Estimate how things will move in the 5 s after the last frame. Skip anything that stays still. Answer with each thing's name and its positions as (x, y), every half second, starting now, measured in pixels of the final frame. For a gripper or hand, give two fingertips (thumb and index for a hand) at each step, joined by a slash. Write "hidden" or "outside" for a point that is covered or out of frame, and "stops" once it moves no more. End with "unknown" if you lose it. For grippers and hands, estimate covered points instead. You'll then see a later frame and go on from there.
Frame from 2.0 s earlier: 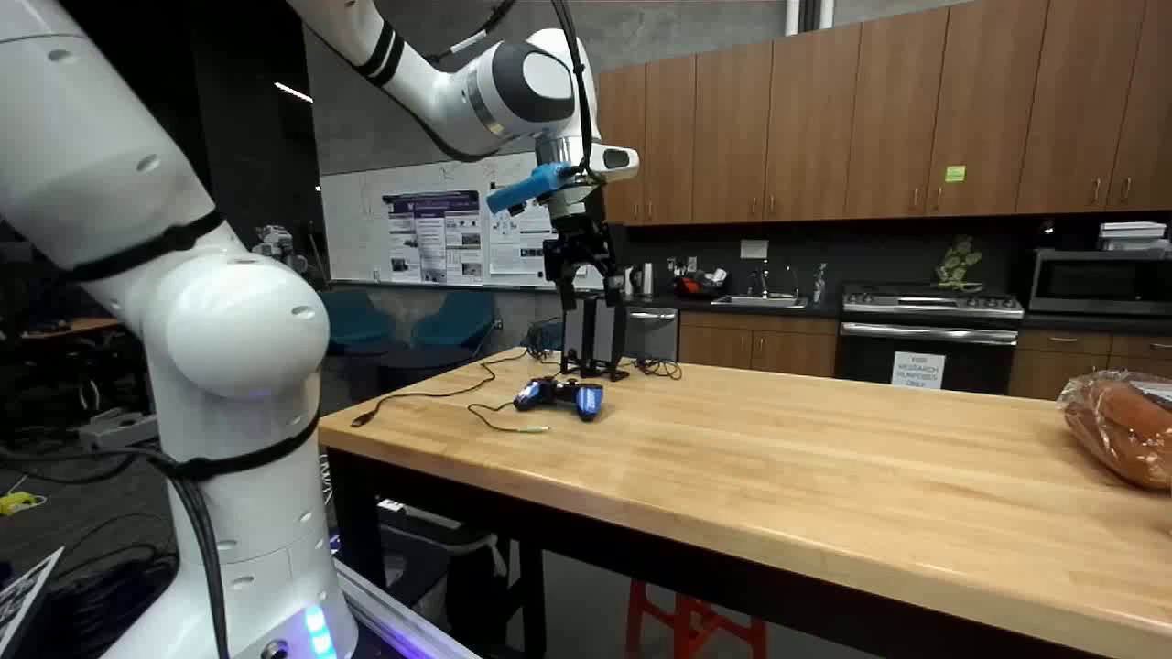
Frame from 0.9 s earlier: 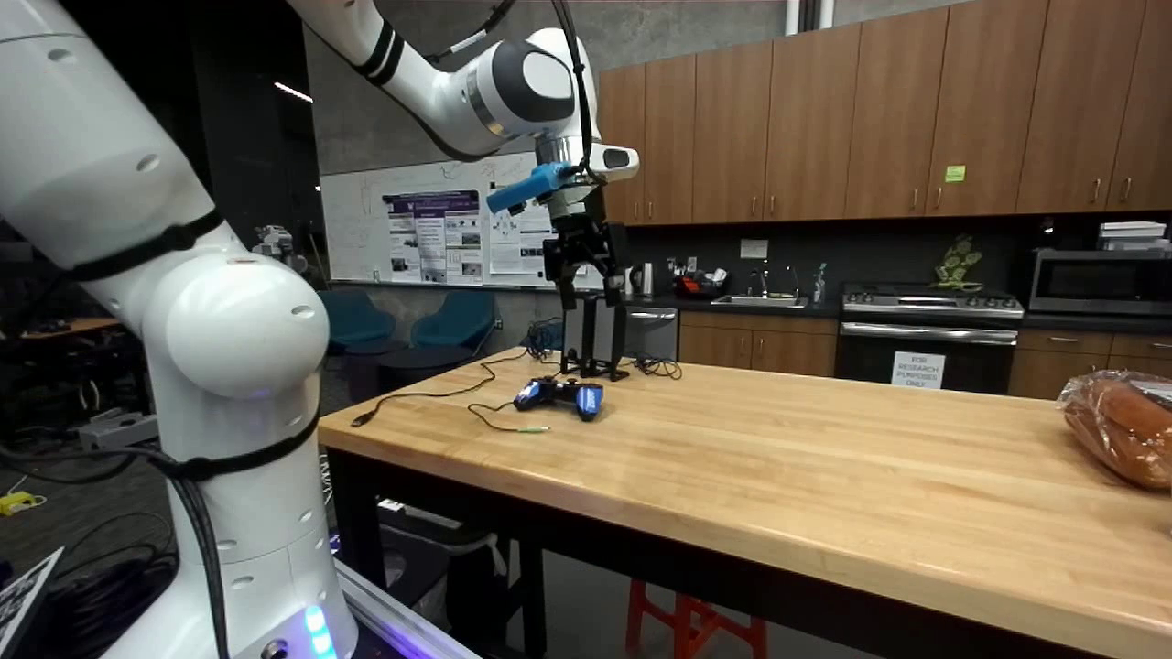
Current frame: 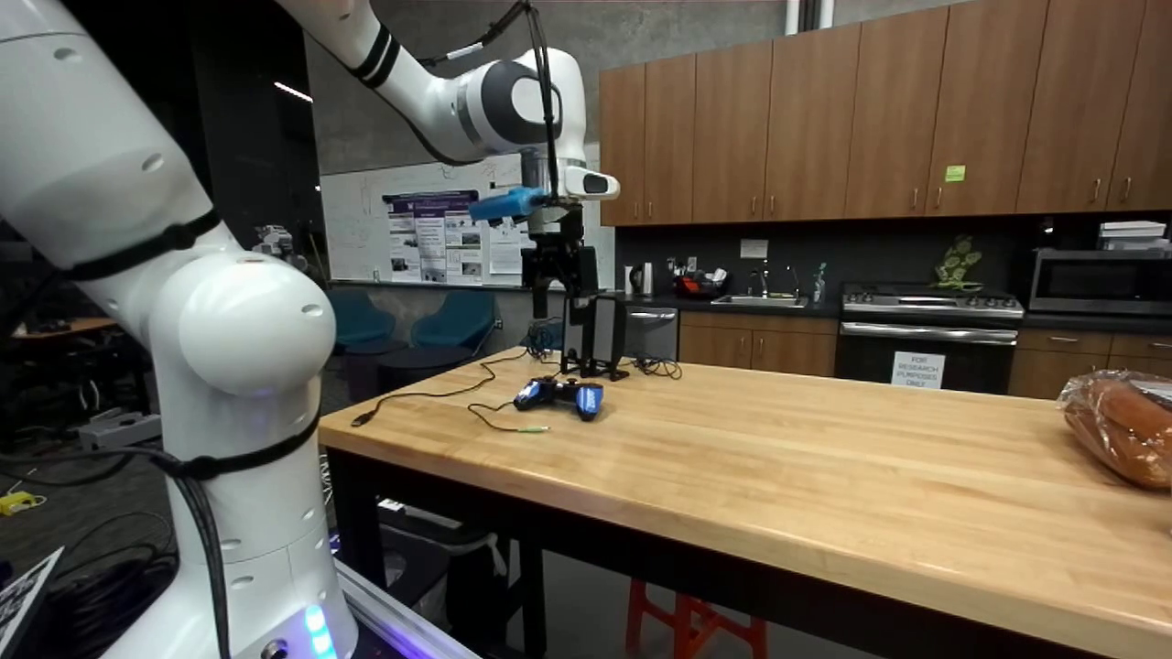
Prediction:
gripper: (579, 328)/(544, 322) (523, 347)/(506, 328) (512, 347)/(501, 321) (501, 335)/(494, 305) (480, 348)/(487, 322) (461, 352)/(478, 325) (460, 345)/(474, 317) (471, 348)/(476, 320) (489, 352)/(482, 330) (488, 335)/(468, 323) (472, 305)/(450, 302)

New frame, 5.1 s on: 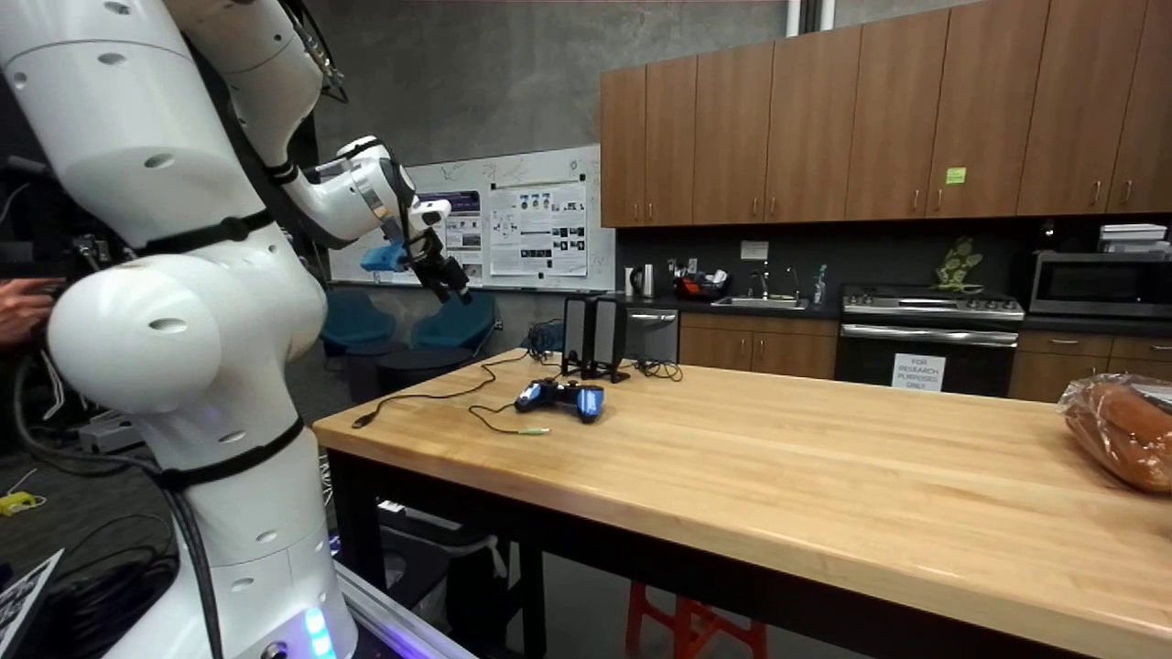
human hand: (60, 280)/(53, 300) (13, 282)/(7, 298) outside outside outside outside outside outside outside outside outside
gripper: (471, 303)/(449, 301) (472, 308)/(456, 311) (475, 306)/(459, 310) (477, 307)/(461, 311) (482, 308)/(466, 312) (479, 311)/(461, 317) (541, 287)/(518, 297) (576, 279)/(549, 290) (573, 280)/(546, 291) (569, 288)/(542, 301) (573, 300)/(545, 314)

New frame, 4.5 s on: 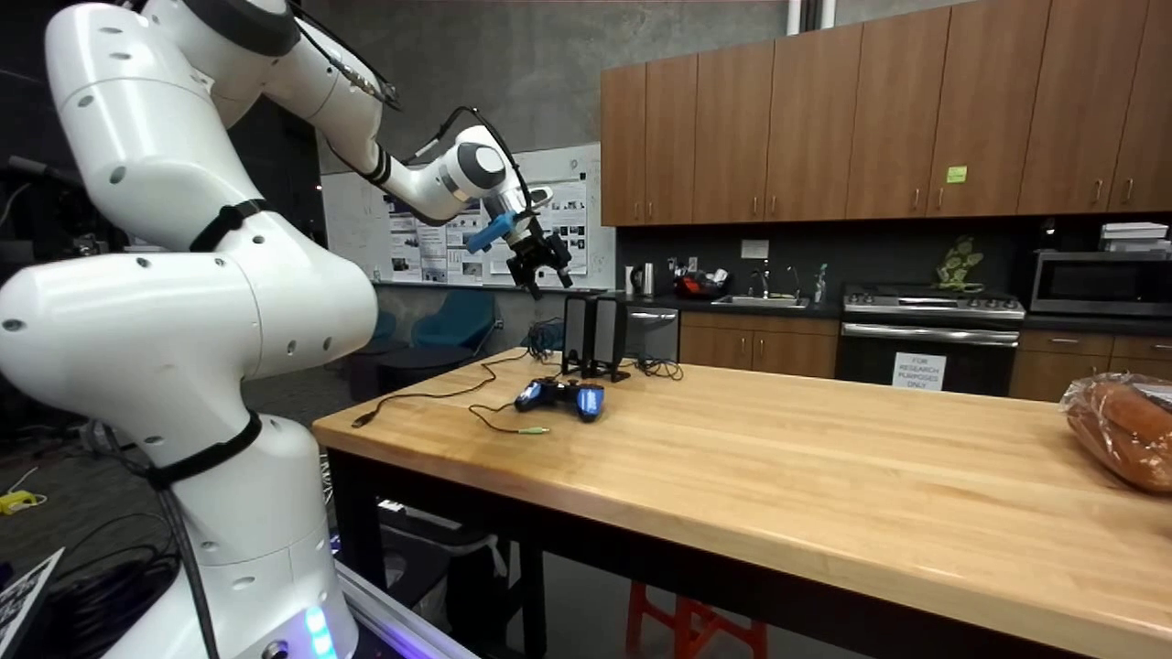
gripper: (569, 287)/(542, 300) (573, 299)/(545, 312) (571, 319)/(541, 330) (575, 332)/(546, 344) (581, 338)/(553, 351) (583, 340)/(555, 353) (583, 341)/(553, 355) stops

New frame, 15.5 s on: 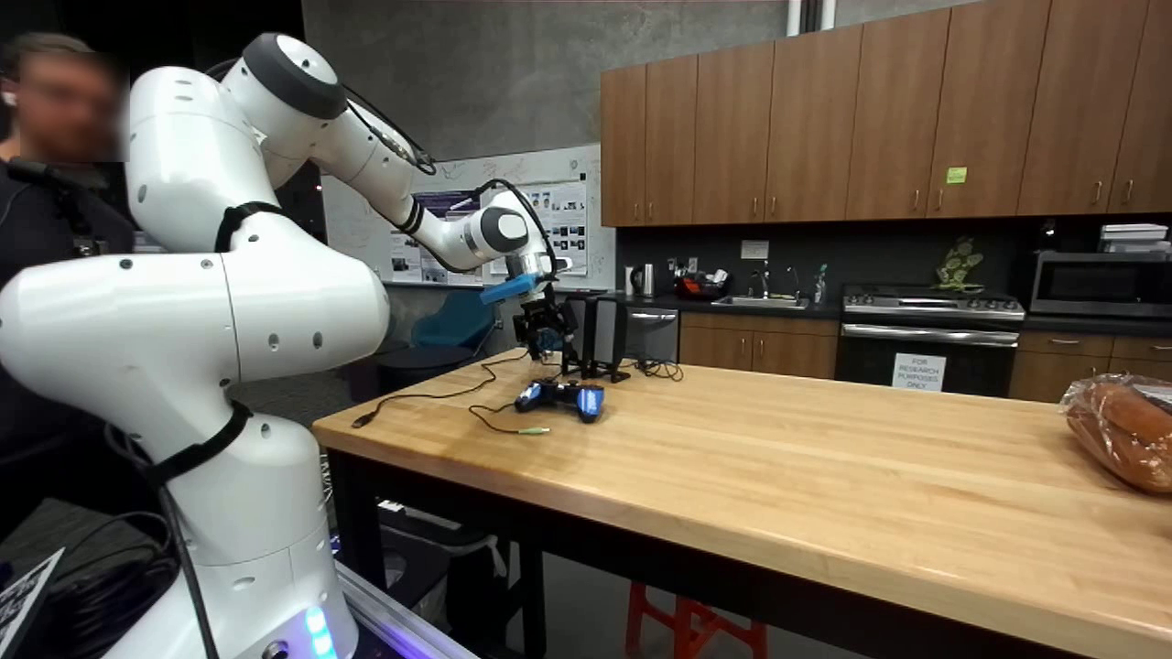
human hand: outside (29, 397)/(40, 405) outside outside outside outside outside outside (38, 447)/(51, 450) stops

